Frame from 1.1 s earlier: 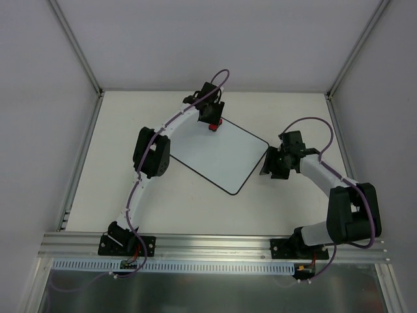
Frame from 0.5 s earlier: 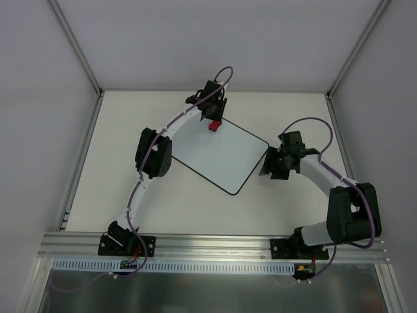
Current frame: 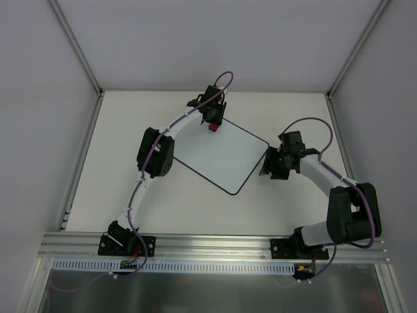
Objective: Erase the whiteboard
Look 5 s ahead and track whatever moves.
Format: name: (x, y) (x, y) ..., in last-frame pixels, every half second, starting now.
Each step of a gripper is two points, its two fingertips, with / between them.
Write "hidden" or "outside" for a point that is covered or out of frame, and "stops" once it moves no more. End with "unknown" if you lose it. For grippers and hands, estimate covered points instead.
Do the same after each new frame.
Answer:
red eraser: (216, 124) (209, 125) (211, 132) (226, 149) (225, 169) (213, 143) (216, 138) (224, 142) (226, 164) (215, 175) (215, 175)
robot's left gripper: (216, 121)/(220, 123) (207, 123)/(212, 123) (204, 126)/(207, 127) (230, 144)/(232, 145) (226, 169)/(229, 171) (213, 139)/(220, 141) (211, 125)/(220, 126) (227, 132)/(235, 134) (230, 166)/(236, 168) (214, 168)/(227, 173) (206, 170)/(218, 174)
robot's right gripper: (260, 173)/(271, 177) (260, 173)/(271, 177) (258, 174)/(269, 177) (259, 171)/(270, 174) (272, 157)/(284, 161) (276, 164)/(288, 167) (278, 165)/(291, 168) (279, 165)/(292, 167) (279, 163)/(292, 166) (281, 167)/(295, 170) (282, 174)/(296, 177)

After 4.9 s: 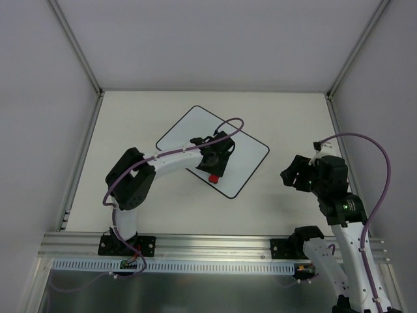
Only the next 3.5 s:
red eraser: (215, 175) (216, 175) (216, 175) (185, 170) (164, 174) (147, 177) stops
robot's left gripper: (206, 169)/(218, 173) (209, 171)/(221, 174) (211, 173)/(220, 175) (183, 169)/(189, 169) (145, 176)/(152, 174) (131, 165)/(153, 156) (74, 124)/(107, 118) (42, 132)/(80, 126)
robot's right gripper: (283, 173)/(297, 176) (282, 179)/(296, 182) (281, 181)/(296, 184) (281, 181)/(296, 183) (281, 180)/(296, 182) (285, 167)/(305, 169) (342, 128)/(380, 132) (369, 140)/(415, 146)

